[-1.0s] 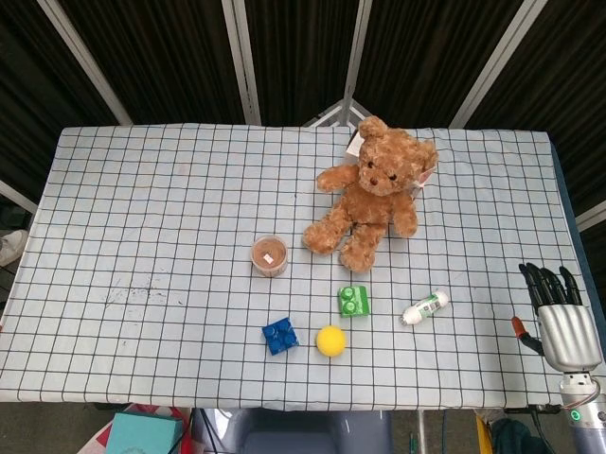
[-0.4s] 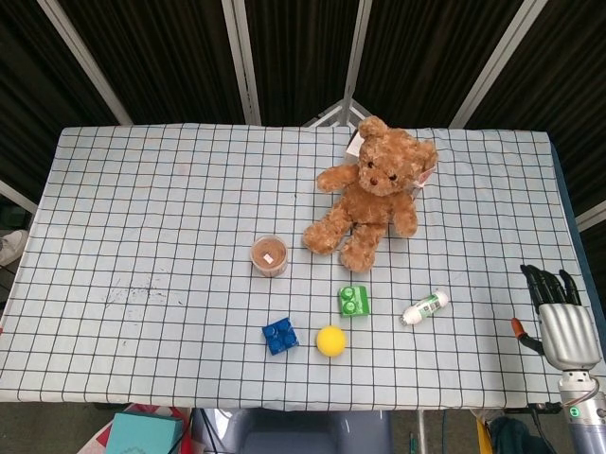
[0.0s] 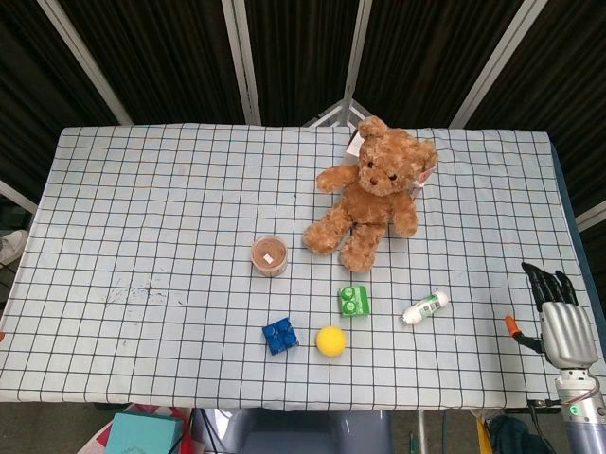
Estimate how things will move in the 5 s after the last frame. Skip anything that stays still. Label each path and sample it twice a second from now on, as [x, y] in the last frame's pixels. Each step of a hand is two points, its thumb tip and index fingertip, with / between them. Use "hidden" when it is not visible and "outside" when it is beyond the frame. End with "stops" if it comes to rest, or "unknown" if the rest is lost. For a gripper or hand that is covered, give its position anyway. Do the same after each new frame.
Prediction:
right robot hand: [508, 318]/[523, 263] [472, 295]/[495, 247] [445, 270]/[466, 229] [418, 251]/[436, 223] [407, 237]/[427, 213] [401, 237]/[419, 217] [391, 234]/[410, 215] [397, 226]/[415, 211] [401, 232]/[417, 225] [401, 225]/[416, 220] [401, 226]/[415, 224]

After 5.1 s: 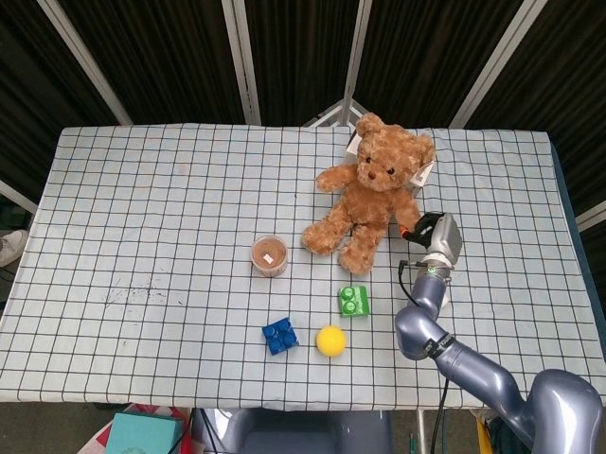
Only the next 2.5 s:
right robot hand: [401, 226]/[415, 225] [408, 228]/[420, 230] [407, 223]/[419, 225] [415, 231]/[428, 229] [448, 261]/[464, 236] [496, 310]/[526, 263]

